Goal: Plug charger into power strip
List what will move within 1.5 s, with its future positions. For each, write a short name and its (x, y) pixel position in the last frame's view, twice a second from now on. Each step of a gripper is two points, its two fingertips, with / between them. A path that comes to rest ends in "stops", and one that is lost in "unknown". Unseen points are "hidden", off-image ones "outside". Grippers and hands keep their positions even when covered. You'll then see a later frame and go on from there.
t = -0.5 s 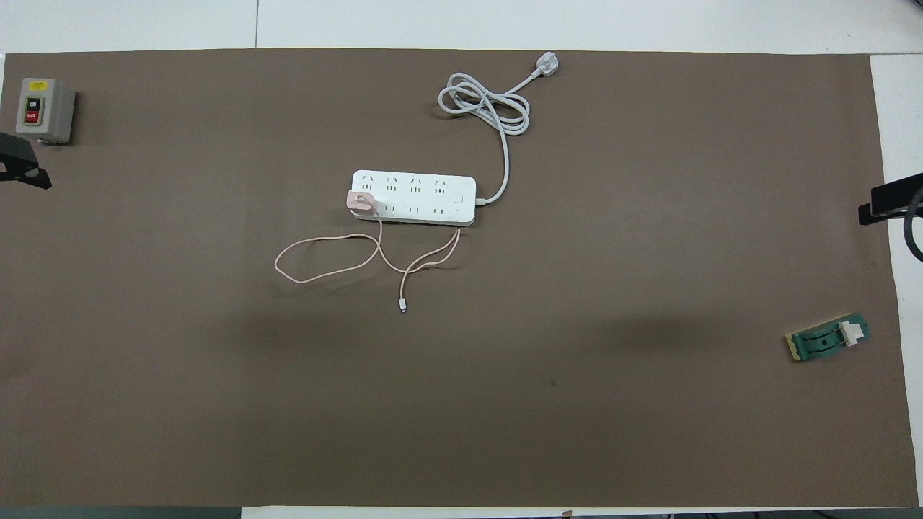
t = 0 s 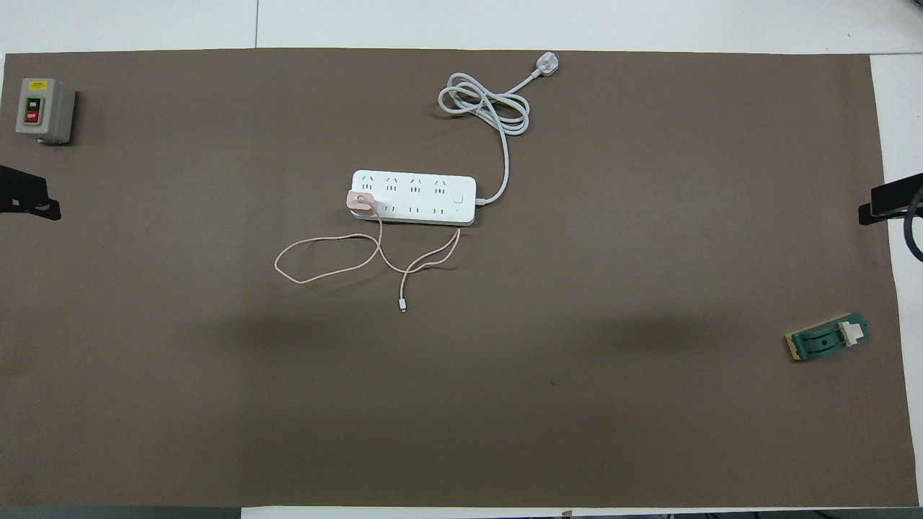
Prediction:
robot's left gripper: (48, 210)/outside (79, 218)/(2, 234) (87, 221)/(9, 234) (101, 225)/(23, 232)

